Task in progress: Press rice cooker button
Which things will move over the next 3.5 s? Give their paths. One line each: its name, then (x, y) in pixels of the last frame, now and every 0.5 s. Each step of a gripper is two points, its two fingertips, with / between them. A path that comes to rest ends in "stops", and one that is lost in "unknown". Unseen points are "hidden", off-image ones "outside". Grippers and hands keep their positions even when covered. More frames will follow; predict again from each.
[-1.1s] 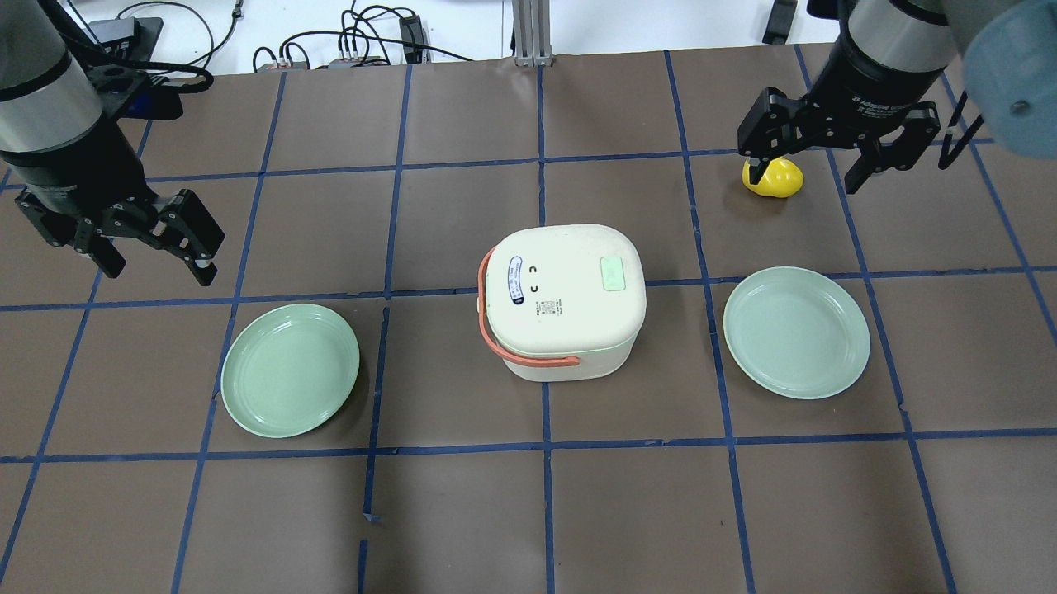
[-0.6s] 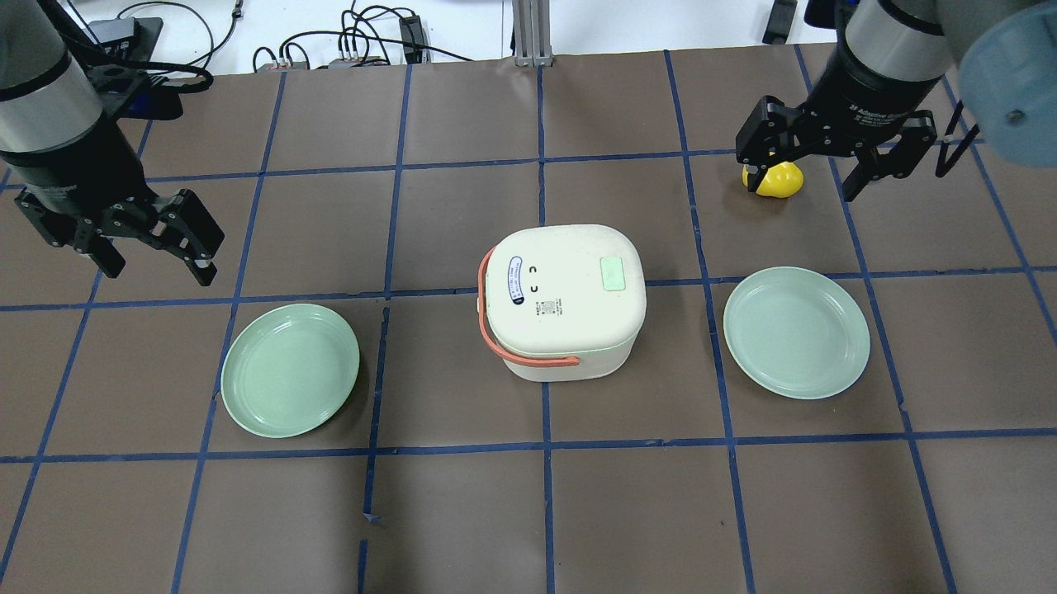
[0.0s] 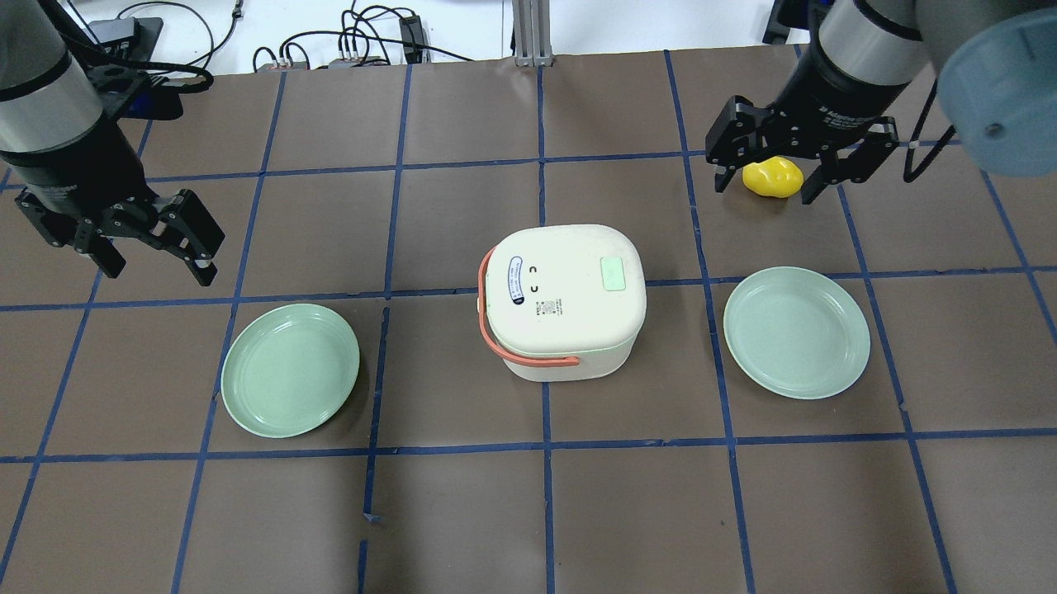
right gripper: (720, 190)/(808, 203) (657, 234)/(715, 243) (617, 269)/(641, 274) (604, 272)/(613, 275) (603, 271)/(611, 273) (607, 256)/(620, 258) (634, 175)/(682, 180) (698, 168)/(785, 164)

